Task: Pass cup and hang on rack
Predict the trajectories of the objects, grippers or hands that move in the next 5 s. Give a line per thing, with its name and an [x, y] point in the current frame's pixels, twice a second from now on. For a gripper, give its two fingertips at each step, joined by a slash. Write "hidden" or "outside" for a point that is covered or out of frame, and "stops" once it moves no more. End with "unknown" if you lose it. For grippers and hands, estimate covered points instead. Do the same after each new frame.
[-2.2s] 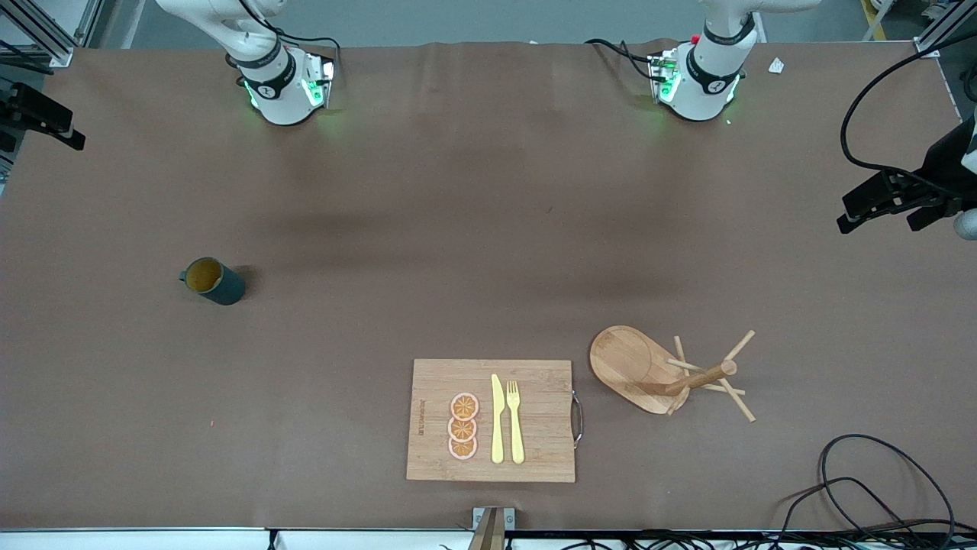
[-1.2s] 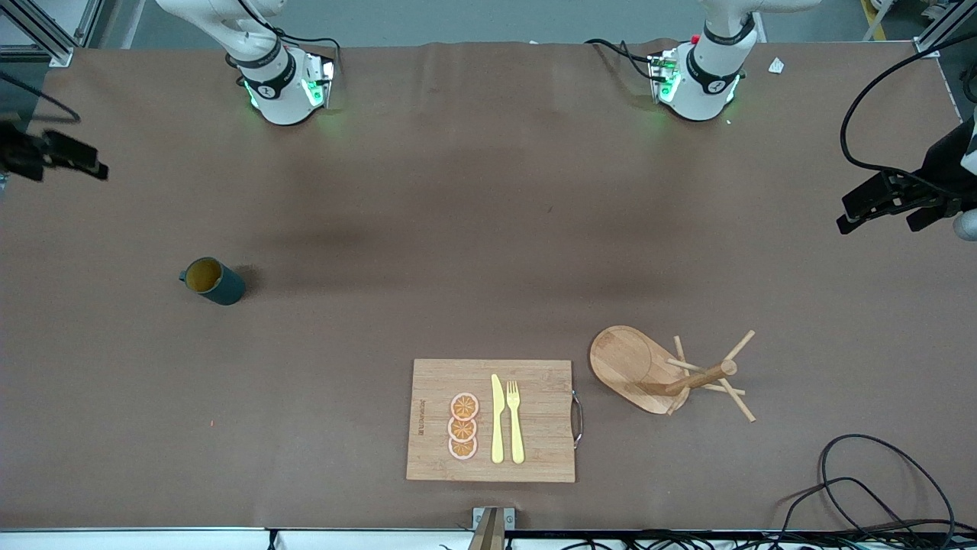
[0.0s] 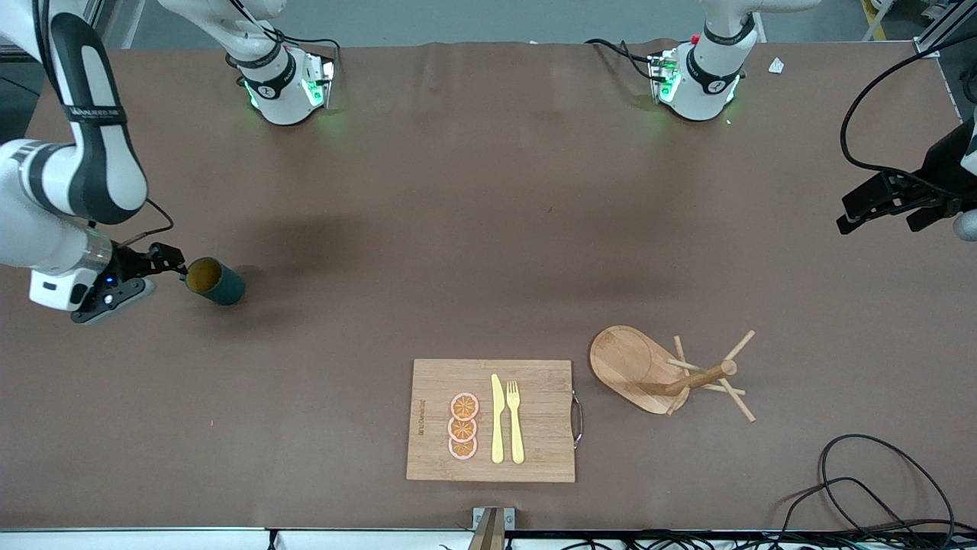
dark teal mug: [215, 281] [215, 281] [217, 279] [237, 272] [288, 260] [401, 249] [476, 250] [510, 249] stops
robot's left gripper: [843, 229]/[908, 226] [843, 229]/[909, 227] [844, 230]/[909, 227] [844, 230]/[909, 227] [845, 230]/[910, 227] [847, 231]/[912, 228] [847, 232]/[913, 229] [845, 232]/[913, 229] [840, 232]/[908, 229] [838, 235]/[906, 232] [815, 242]/[875, 228]
robot's right gripper: [140, 292]/[181, 270] [166, 297]/[203, 275] [190, 295]/[206, 283] [202, 280]/[204, 279] [272, 266]/[274, 265] [381, 252]/[383, 251] [462, 251]/[464, 251] [494, 249]/[495, 249] [499, 249]/[500, 249] [490, 253]/[514, 255] [465, 244]/[508, 244]

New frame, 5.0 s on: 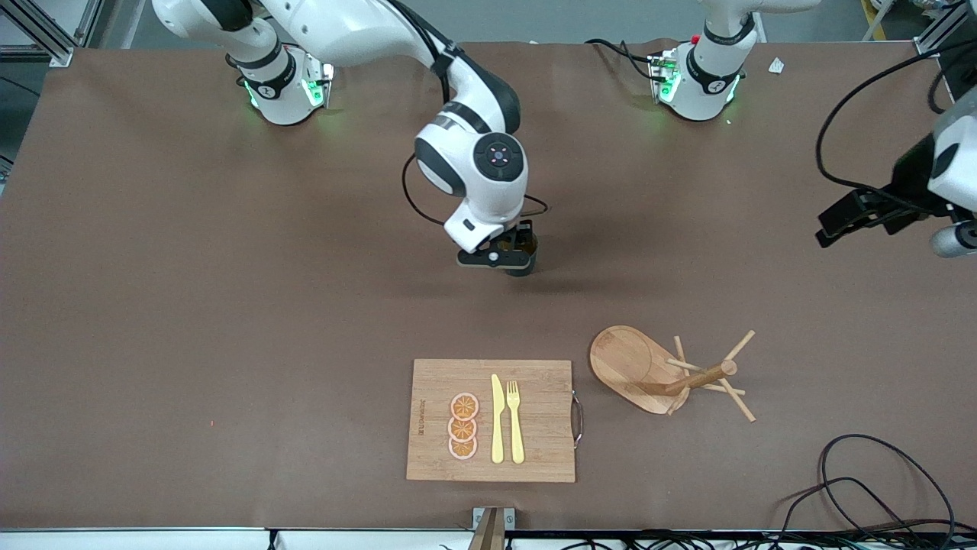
robot's left gripper: [820, 242]/[882, 229] [732, 241]/[778, 208] [625, 240]/[666, 202] [539, 237]/[576, 202] [492, 242]/[521, 210] [479, 243]/[507, 215] [479, 242]/[506, 216] [486, 249]/[512, 223] [496, 251]/[514, 234] [502, 247]/[509, 241] [505, 256]/[511, 249]
robot's right gripper: [468, 244]/[511, 245] [366, 263]/[414, 257] [236, 259]/[287, 252] [133, 235]/[188, 232] [86, 224]/[144, 222] [59, 213]/[119, 213] [64, 208]/[124, 208] [60, 210]/[121, 210] [57, 210]/[118, 210] [54, 197]/[117, 196] [41, 181]/[106, 181]

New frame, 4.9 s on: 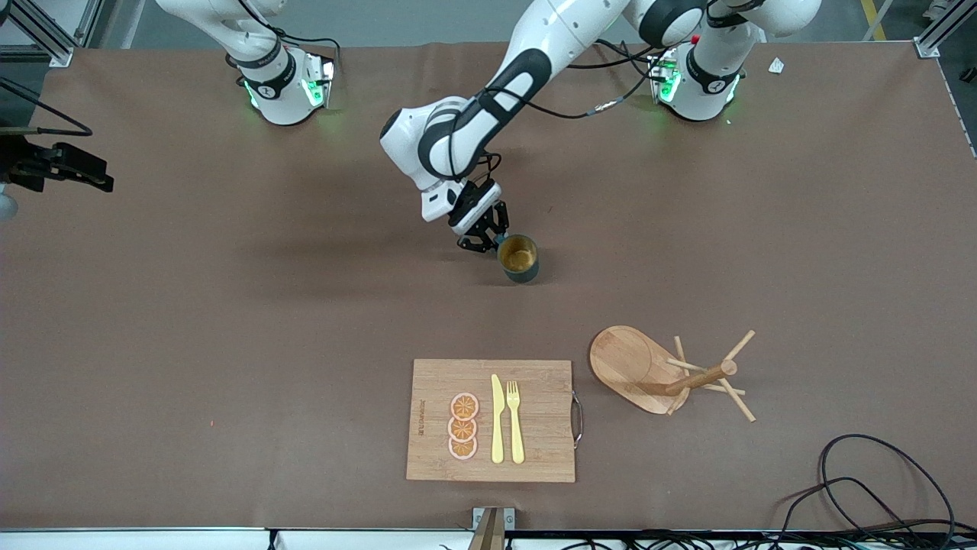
dark teal mug: [518, 258] [533, 271] [550, 289] [570, 314] [592, 332] [615, 337] [656, 341] [672, 347] [674, 353] [669, 359] [669, 359]
robot's left gripper: [503, 254]/[509, 247] [505, 262]/[511, 254] [516, 274]/[522, 264] [538, 295]/[542, 284] [571, 312]/[574, 301] [613, 315]/[615, 305] [659, 320]/[660, 311] [679, 328]/[679, 320] [679, 336]/[679, 315] [719, 345]/[719, 303] [757, 307]/[780, 275]
robot's right gripper: [44, 185]/[108, 185] [29, 157]/[96, 158] [32, 146]/[97, 146] [30, 146]/[95, 148] [23, 147]/[88, 148] [14, 145]/[80, 148] [14, 144]/[81, 147] [13, 145]/[79, 148] [9, 150]/[74, 150] stops

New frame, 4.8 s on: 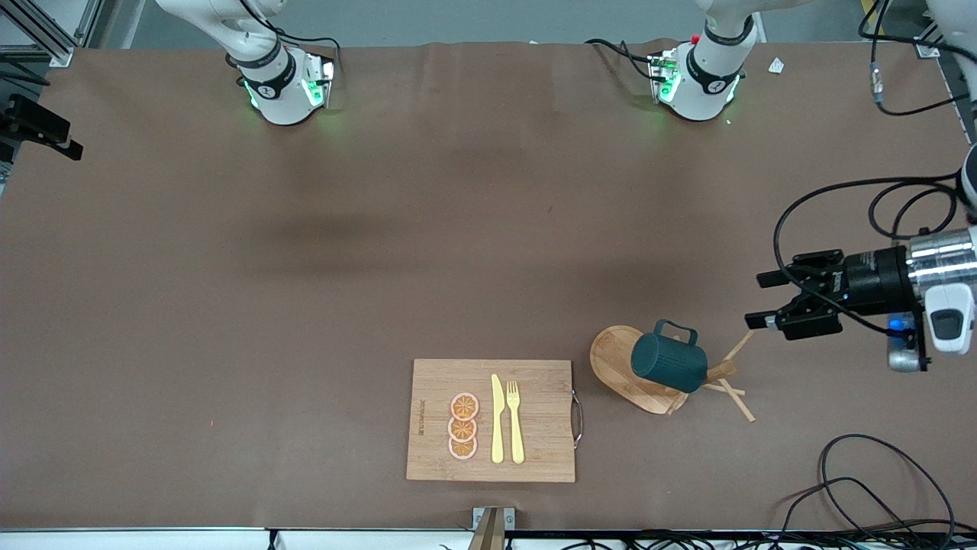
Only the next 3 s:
robot's left gripper: [747, 321]/[757, 283] [769, 274]/[816, 255] [800, 238]/[866, 230] [805, 223]/[873, 216] [829, 226]/[897, 220] [853, 217]/[922, 212] [860, 191]/[932, 186]

